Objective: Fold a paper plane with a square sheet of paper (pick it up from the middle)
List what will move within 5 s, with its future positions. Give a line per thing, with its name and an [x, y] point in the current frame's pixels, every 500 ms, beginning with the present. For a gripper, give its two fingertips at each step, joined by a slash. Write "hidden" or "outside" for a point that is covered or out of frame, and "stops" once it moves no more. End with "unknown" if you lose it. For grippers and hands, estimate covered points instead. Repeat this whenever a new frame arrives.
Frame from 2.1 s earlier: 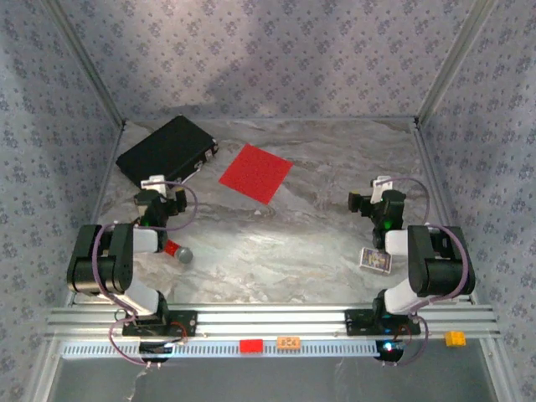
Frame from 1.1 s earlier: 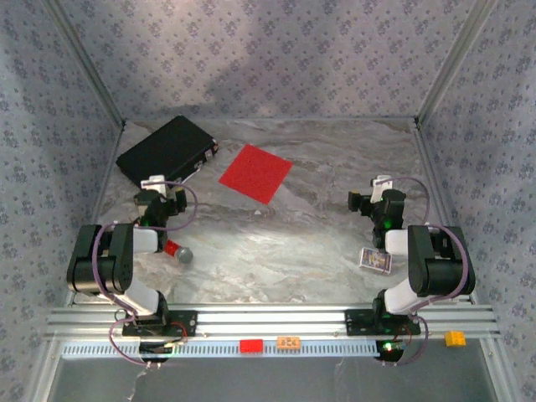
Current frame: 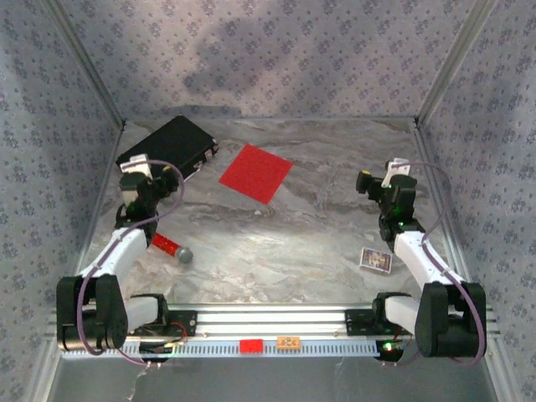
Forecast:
red square paper sheet: [256, 173] [256, 173] [256, 173] [257, 182] [257, 196] [262, 206] [262, 206] [260, 220] [261, 223] stops
robot's left gripper: [137, 177]/[167, 169] [190, 169]/[214, 163] [238, 171]/[261, 169] [245, 182]/[267, 179] [249, 209]/[273, 202] [256, 204]/[283, 201] [257, 208]/[282, 205] [256, 226]/[282, 220] [251, 218]/[279, 213] [251, 215]/[280, 213] [246, 222]/[274, 222]
robot's right gripper: [366, 173]/[397, 178] [344, 175]/[367, 186] [325, 188]/[346, 199] [319, 197]/[339, 209] [324, 205]/[344, 219] [323, 207]/[343, 220] [324, 205]/[343, 218] [329, 205]/[348, 219] [326, 208]/[345, 220] stops

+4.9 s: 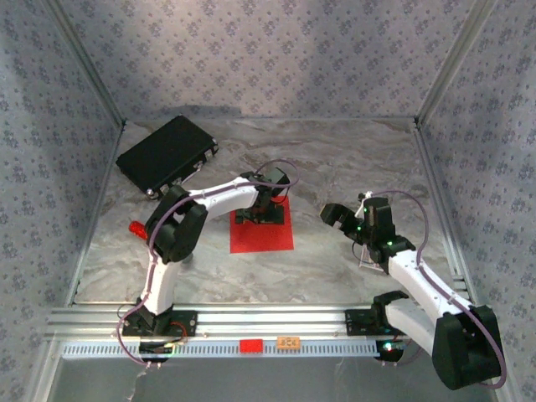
robot's left gripper: [246, 221]/[274, 222] [247, 223]/[275, 224] [250, 227]/[278, 229] [252, 224]/[280, 223] [251, 228]/[279, 227] [251, 228]/[279, 229] [252, 229]/[280, 229] [252, 229]/[280, 230] [252, 229]/[280, 230] [257, 228]/[279, 229] [261, 228]/[274, 228]

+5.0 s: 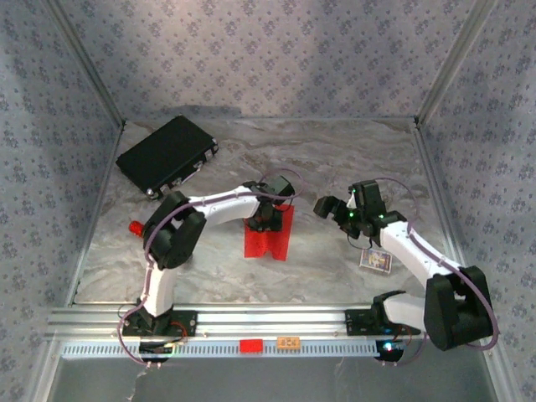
red square paper sheet: [269, 229] [286, 218] [293, 220] [300, 222] [302, 224] [295, 226] [290, 229] stops
robot's left gripper: [261, 228]/[275, 228] [280, 218]/[292, 215] [290, 215]/[297, 208] [297, 217]/[303, 212] [292, 228]/[299, 223] [284, 230]/[296, 225] [274, 227]/[286, 224] stops

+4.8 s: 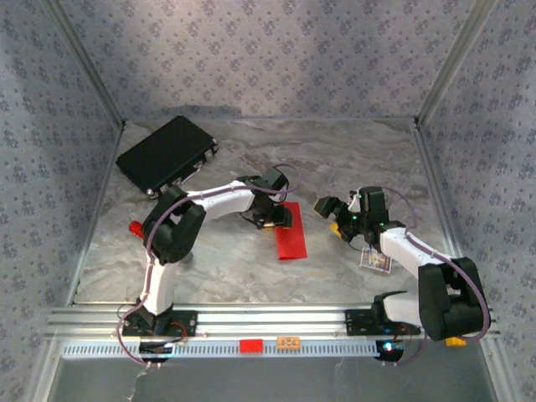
robot's right gripper: [315, 208]/[330, 225] [315, 209]/[330, 226] [314, 209]/[329, 226] [314, 209]/[329, 226] [312, 214]/[322, 225] [311, 214]/[321, 225] [310, 213]/[321, 224] [309, 215]/[319, 226] [308, 215]/[318, 225] [307, 216]/[316, 224] [301, 222]/[302, 223]

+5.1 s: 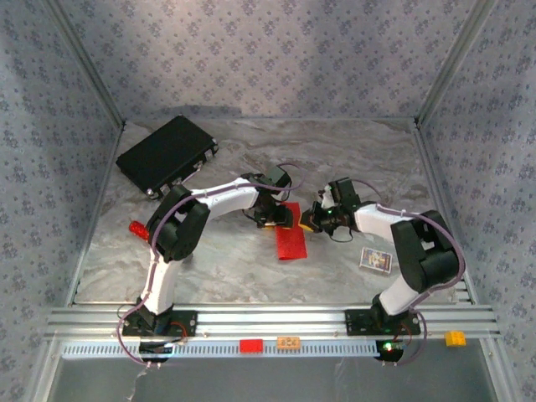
robot's left gripper: [271, 228]/[286, 228] [271, 228]/[286, 228] [271, 228]/[286, 227] [272, 227]/[287, 227] [273, 206]/[280, 204] [289, 218]/[289, 218] [285, 226]/[285, 226] [280, 233]/[280, 233] [284, 217]/[284, 217] [280, 223]/[280, 223] [280, 214]/[280, 214]

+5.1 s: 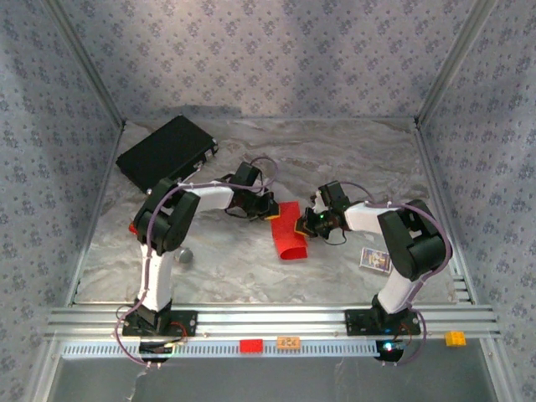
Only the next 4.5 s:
robot's left gripper: [279, 216]/[279, 216] [276, 214]/[276, 214] [274, 207]/[274, 207] [272, 201]/[272, 201] [270, 196]/[270, 196] [283, 226]/[283, 226] [278, 235]/[278, 235] [280, 231]/[280, 231] [279, 242]/[279, 242] [279, 236]/[279, 236]

